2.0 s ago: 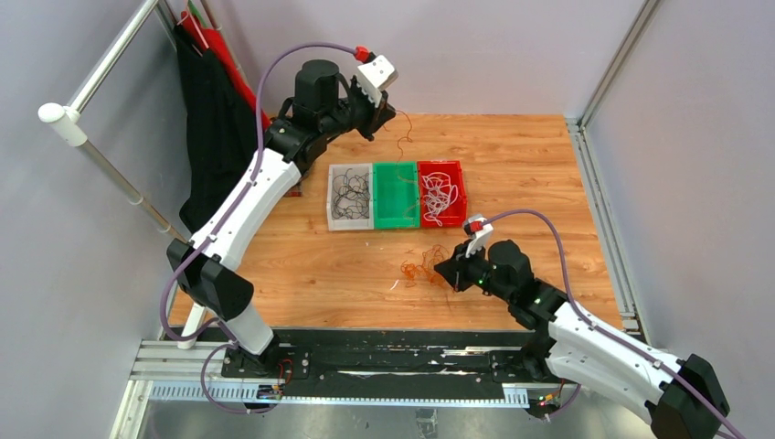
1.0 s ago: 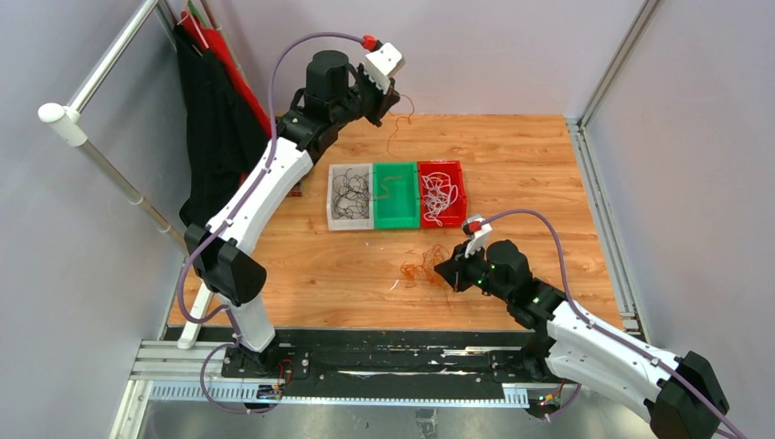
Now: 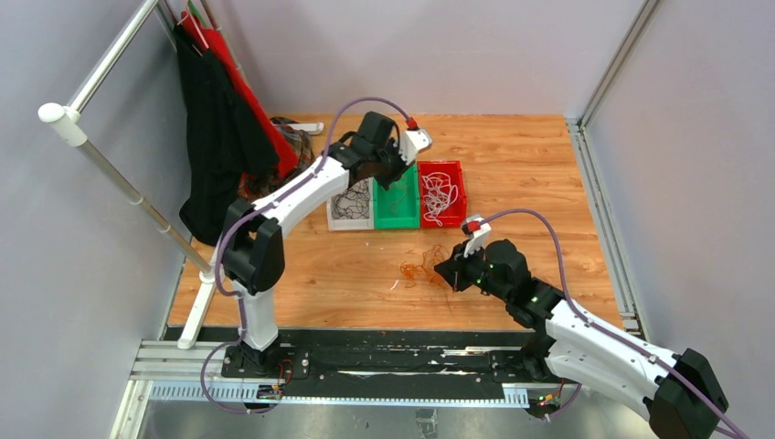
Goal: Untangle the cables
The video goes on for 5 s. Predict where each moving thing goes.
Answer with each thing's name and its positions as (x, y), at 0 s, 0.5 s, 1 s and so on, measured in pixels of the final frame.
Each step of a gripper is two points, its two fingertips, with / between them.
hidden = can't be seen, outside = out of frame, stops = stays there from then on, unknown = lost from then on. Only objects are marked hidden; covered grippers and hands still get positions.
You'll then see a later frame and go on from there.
orange cable: (423, 269) (423, 269) (423, 269) (424, 266) (417, 263) (414, 261) (400, 245) (401, 210) (424, 171) (414, 167) (405, 175)
orange cable: (426, 268) (426, 268) (427, 268) (429, 267) (422, 267) (419, 264) (398, 253) (414, 265) (422, 270) stops
orange cable: (424, 273) (424, 273) (425, 272) (427, 270) (422, 269) (420, 267) (399, 255) (412, 270) (418, 275) stops
robot's left gripper: (400, 177)/(400, 177) (397, 197)/(399, 200) (397, 175)/(410, 204) (411, 227)/(412, 252) (413, 243)/(412, 247) (406, 237)/(406, 237) (412, 219)/(412, 219) (409, 184)/(409, 184) (401, 123)/(401, 123) (408, 132)/(408, 132) (411, 133)/(411, 133)
robot's right gripper: (436, 266)/(436, 266) (437, 266)/(438, 266) (435, 261)/(435, 260) (423, 251)/(424, 251) (413, 253)/(414, 252) (413, 239)/(422, 234) (406, 231)/(417, 226) (414, 252)/(424, 249) (430, 274)/(443, 271) (438, 275)/(445, 273) (447, 277)/(453, 276)

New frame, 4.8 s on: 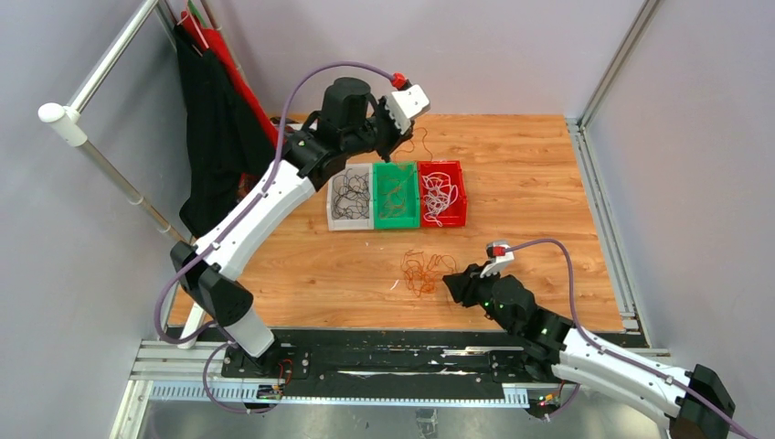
orange cable: (406, 173) (403, 179) (397, 187) (391, 196) (391, 202) stops
orange cable: (427, 270) (427, 270) (427, 270) (427, 270) (427, 270) (425, 270) (423, 270) (423, 270) (422, 270) (417, 270) (407, 271)
robot's left gripper: (412, 134)/(412, 134) (401, 125)/(401, 125) (393, 149)/(393, 149) (394, 169)/(394, 169) (393, 183)/(393, 184) (382, 174)/(401, 196) (380, 177)/(397, 204) (392, 204)/(400, 231) (395, 205)/(401, 233) (394, 204)/(400, 232) (405, 224)/(405, 252)
robot's right gripper: (445, 276)/(452, 275) (449, 277)/(455, 276) (450, 278)/(455, 277) (453, 284)/(459, 282) (461, 275)/(469, 272) (448, 278)/(462, 274) (450, 265)/(454, 264) (432, 247)/(432, 247) (439, 253)/(455, 248) (440, 251)/(441, 251) (414, 247)/(415, 247)

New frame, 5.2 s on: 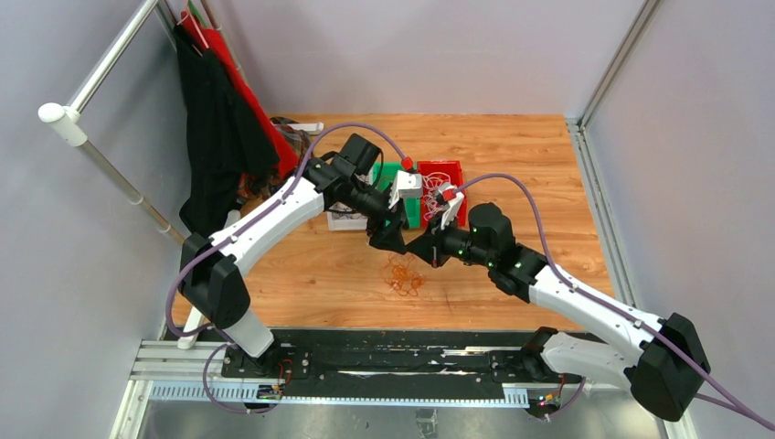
orange cable: (402, 272) (397, 270) (397, 260) (406, 218) (390, 206) (393, 198) stops
robot's left gripper: (408, 230)/(407, 251) (403, 242)/(403, 242) (397, 238)/(397, 238) (400, 209)/(400, 209) (394, 173)/(394, 173) (396, 165)/(396, 165) (395, 180)/(396, 181) (378, 172)/(399, 194) (374, 229)/(383, 252) (396, 249)/(399, 272) (399, 259)/(399, 259)
robot's right gripper: (406, 247)/(406, 247) (402, 243)/(406, 240) (401, 240)/(410, 236) (410, 251)/(418, 249) (420, 265)/(434, 262) (430, 258)/(445, 255) (434, 262)/(450, 259) (413, 272)/(430, 265) (399, 274)/(407, 270) (405, 272)/(406, 271) (407, 272)/(407, 272)

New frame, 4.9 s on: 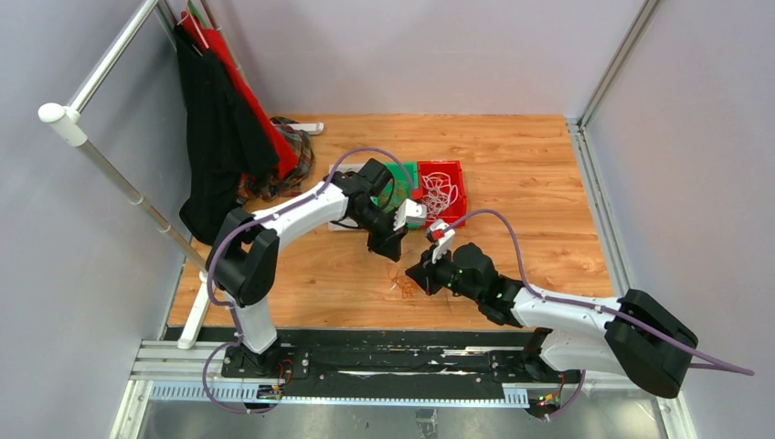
orange cable: (404, 283) (414, 286) (414, 290) (413, 289) (410, 287) (408, 283) (402, 279) (401, 270) (404, 259) (404, 241) (402, 218)
robot's left gripper: (399, 259)/(399, 260) (392, 252)/(392, 253) (394, 251)/(393, 273) (397, 250)/(397, 272) (400, 249)/(396, 267) (392, 249)/(384, 274) (387, 262)/(387, 263) (394, 256)/(394, 256) (394, 259)/(394, 259) (405, 240)/(405, 240) (400, 208)/(400, 208)
robot's right gripper: (406, 272)/(406, 271) (413, 271)/(414, 271) (415, 271)/(424, 266) (412, 271)/(413, 271) (408, 269)/(409, 268) (405, 268)/(406, 267) (403, 260)/(403, 260) (398, 250)/(416, 241) (398, 243)/(417, 231) (391, 240)/(399, 235) (400, 257)/(404, 255)

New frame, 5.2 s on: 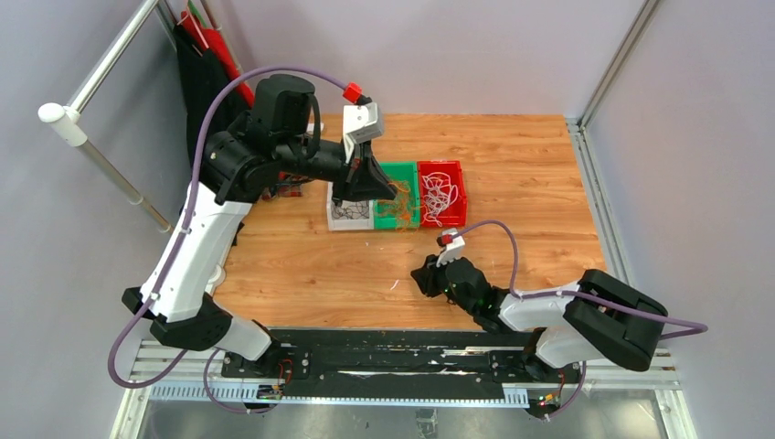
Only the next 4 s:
robot's left gripper: (396, 194)/(396, 194) (396, 183)/(396, 183) (398, 159)/(398, 159) (387, 171)/(393, 179) (359, 155)/(382, 180) (290, 218)/(318, 227) (278, 215)/(310, 222) (269, 213)/(302, 215) (269, 213)/(301, 215)
robot's right gripper: (411, 271)/(415, 270) (412, 257)/(428, 251) (435, 248)/(461, 243) (450, 249)/(478, 246) (481, 222)/(512, 225) (531, 216)/(559, 227) (531, 215)/(560, 222) (515, 226)/(544, 229) (513, 223)/(543, 225)

